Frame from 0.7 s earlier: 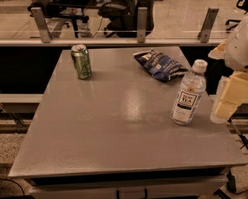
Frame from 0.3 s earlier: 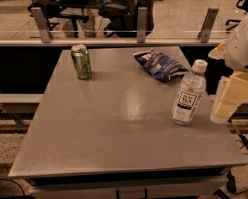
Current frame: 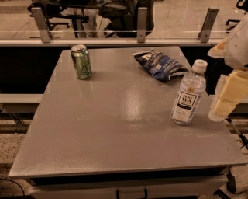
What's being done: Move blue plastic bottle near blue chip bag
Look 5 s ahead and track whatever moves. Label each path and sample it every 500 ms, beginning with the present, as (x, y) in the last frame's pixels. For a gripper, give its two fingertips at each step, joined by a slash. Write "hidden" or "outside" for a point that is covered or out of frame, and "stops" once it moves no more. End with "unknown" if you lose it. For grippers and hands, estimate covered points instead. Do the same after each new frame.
clear plastic tea bottle: (189, 94) (189, 94) (189, 94) (189, 94) (189, 94) (189, 94) (188, 88) (186, 80) (184, 72) (183, 70) (181, 71)
robot gripper: (215, 119)/(209, 54) (207, 118)/(206, 56) (199, 117)/(200, 59) (195, 116)/(196, 63) (189, 109)/(192, 74) (187, 100)/(189, 82) (185, 91)/(187, 80) (184, 82)/(185, 71) (183, 73)/(184, 63) (181, 71)/(182, 61) (179, 72)/(181, 61)

